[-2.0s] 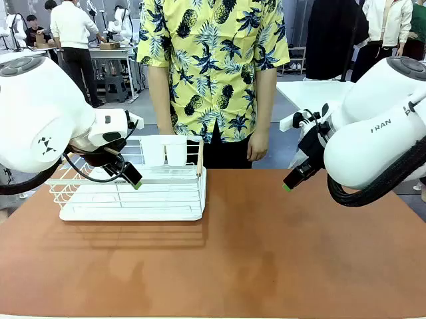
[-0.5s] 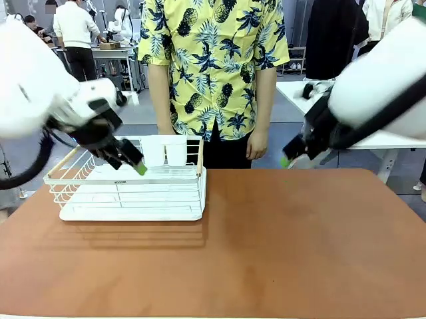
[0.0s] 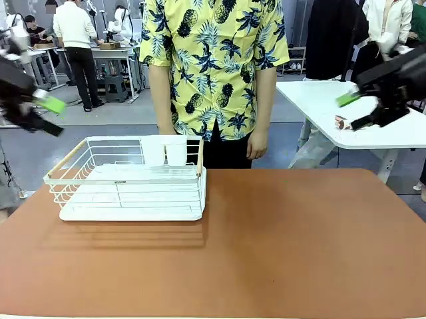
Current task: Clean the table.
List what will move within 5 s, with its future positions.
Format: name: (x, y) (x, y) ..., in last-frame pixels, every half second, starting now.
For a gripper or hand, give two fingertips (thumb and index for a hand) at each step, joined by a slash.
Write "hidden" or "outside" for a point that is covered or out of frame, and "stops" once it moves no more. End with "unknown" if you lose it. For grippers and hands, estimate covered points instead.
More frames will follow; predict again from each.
pink lint roller: (349, 123) (349, 123) (349, 123) (349, 123) (349, 123) (349, 123) (349, 123) (351, 120) (335, 101) (253, 84) (211, 92)
hand on the left: (177, 153)/(172, 159) (177, 153)/(172, 159) (178, 153)/(172, 159) (178, 153)/(173, 159) (190, 155)/(185, 161) (201, 158)/(197, 164) (221, 159)/(217, 164) (224, 156)/(221, 161) (248, 132)/(244, 139) (234, 91)/(233, 100) (208, 89)/(208, 99)
hand on the right: (248, 156)/(250, 159) (248, 156)/(251, 159) (249, 156)/(251, 159) (249, 156)/(252, 159) (274, 138)/(279, 141) (299, 121)/(305, 122) (339, 109)/(345, 110) (344, 109)/(349, 110) (343, 81)/(346, 89) (257, 68)/(253, 78) (211, 84)/(208, 91)
robot's left gripper: (81, 116)/(78, 134) outside/(7, 145) outside outside outside stops
robot's right gripper: (349, 127)/(335, 107) (412, 137)/(411, 102) outside outside outside stops

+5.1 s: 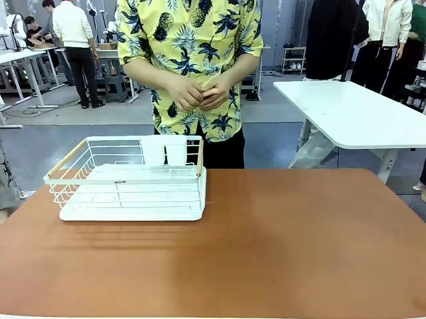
pink lint roller: (206, 95) (263, 106) (321, 117) (332, 121) (331, 123) (328, 123) (325, 120) (321, 116) stops
hand on the left: (203, 91)/(202, 101) (186, 119)/(183, 128) (169, 147)/(164, 154) (168, 153)/(162, 160) (169, 154)/(164, 160) (163, 154)/(157, 160) (159, 154)/(154, 161) stops
hand on the right: (205, 88)/(202, 95) (265, 99)/(270, 105) (325, 110)/(339, 114) (337, 114)/(352, 118) (337, 115)/(351, 119) (334, 116)/(347, 120) (330, 113)/(344, 116) (326, 109)/(341, 113) stops
robot's right gripper: outside outside outside outside outside outside outside (417, 135)/(407, 95) (382, 126)/(375, 87) (359, 131)/(352, 93) (350, 132)/(344, 94)

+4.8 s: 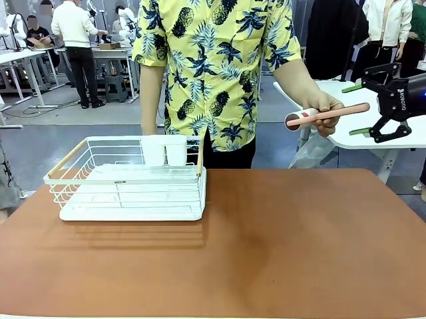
white wire dish rack: (130, 179) (130, 179) (130, 179) (130, 179) (130, 179) (130, 179) (130, 179) (131, 178) (134, 174) (152, 145) (181, 99)
hand on the left: (156, 154)/(151, 161) (155, 154)/(150, 161) (154, 154)/(149, 161) (154, 154)/(148, 161) (155, 154)/(150, 161) (147, 155)/(142, 162) (137, 156)/(132, 163) (125, 157)/(120, 163) (106, 153)/(100, 163) (111, 125)/(103, 138) (136, 84)/(128, 98)
hand on the right: (325, 110)/(340, 114) (324, 111)/(339, 116) (324, 112)/(339, 116) (325, 111)/(338, 116) (338, 101)/(340, 121) (309, 117)/(309, 134) (269, 140)/(271, 151) (234, 158)/(237, 165) (219, 155)/(222, 171) (229, 132)/(231, 153) (260, 92)/(262, 115)
robot's right gripper: (351, 131)/(345, 93) (347, 131)/(342, 95) (341, 123)/(338, 104) (340, 114)/(340, 113) (341, 118)/(340, 109) stops

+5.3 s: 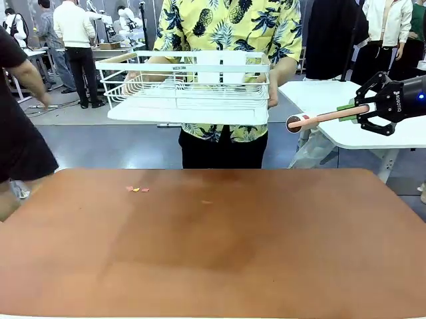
white wire dish rack: (188, 89) (211, 101) (214, 103) (193, 96) (200, 98) (208, 99) stops
pink lint roller: (321, 118) (319, 118) (293, 126) (226, 153) (223, 157) (219, 160) (192, 170) (172, 172) (169, 174) (166, 177) (157, 179)
hand on the left: (138, 80)/(129, 95) (162, 90)/(155, 104) (167, 87)/(168, 101) (152, 86)/(146, 100) (160, 85)/(155, 99) (168, 85)/(164, 99) stops
hand on the right: (265, 80)/(268, 106) (272, 95)/(275, 116) (262, 92)/(265, 110) (241, 88)/(245, 106) (250, 88)/(252, 106) (258, 88)/(260, 106) stops
robot's right gripper: (341, 118)/(340, 110) (341, 118)/(340, 110) (315, 118)/(312, 110) (240, 149)/(236, 143) (235, 150)/(230, 145) (235, 152)/(231, 147) (211, 159)/(206, 154) (186, 164)/(181, 160) (183, 167)/(179, 163) (180, 169)/(176, 165) (171, 171)/(166, 168)

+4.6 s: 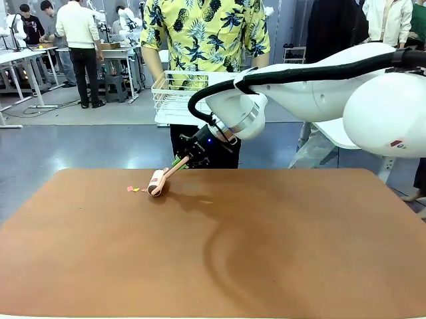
pink lint roller: (165, 177) (155, 179) (140, 179) (132, 179) (124, 176) (127, 159) (165, 152) (221, 160) (280, 163) (332, 161) (350, 160)
robot's right gripper: (178, 170)/(174, 166) (169, 172)/(164, 168) (155, 174)/(150, 171) (144, 176)/(140, 172) (140, 173)/(135, 169) (137, 150)/(132, 145) (169, 142)/(164, 139) (234, 143)/(227, 141) (295, 149)/(287, 149) (353, 137)/(344, 136) (367, 141)/(358, 141)

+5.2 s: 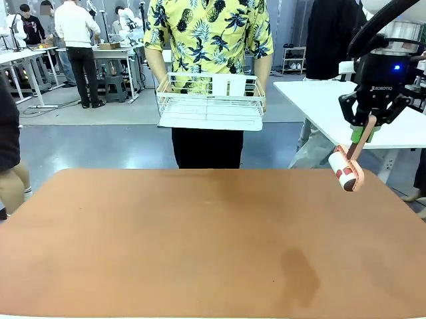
white wire dish rack: (211, 102) (212, 102) (214, 102) (210, 119) (208, 142) (207, 173) (208, 177) stops
hand on the left: (171, 87)/(166, 101) (171, 88)/(166, 102) (172, 87)/(166, 101) (164, 103)/(156, 119) (156, 125)/(146, 143) (146, 158)/(136, 178) (155, 158)/(146, 174) (174, 151)/(169, 160) (185, 152)/(181, 157) (187, 153)/(183, 159) (181, 153)/(179, 158)
hand on the right: (260, 92)/(264, 111) (261, 92)/(264, 112) (262, 90)/(264, 110) (263, 105)/(267, 124) (266, 125)/(271, 145) (270, 156)/(278, 175) (274, 156)/(281, 171) (277, 155)/(281, 162) (276, 154)/(279, 159) (278, 156)/(281, 160) (270, 154)/(273, 160)

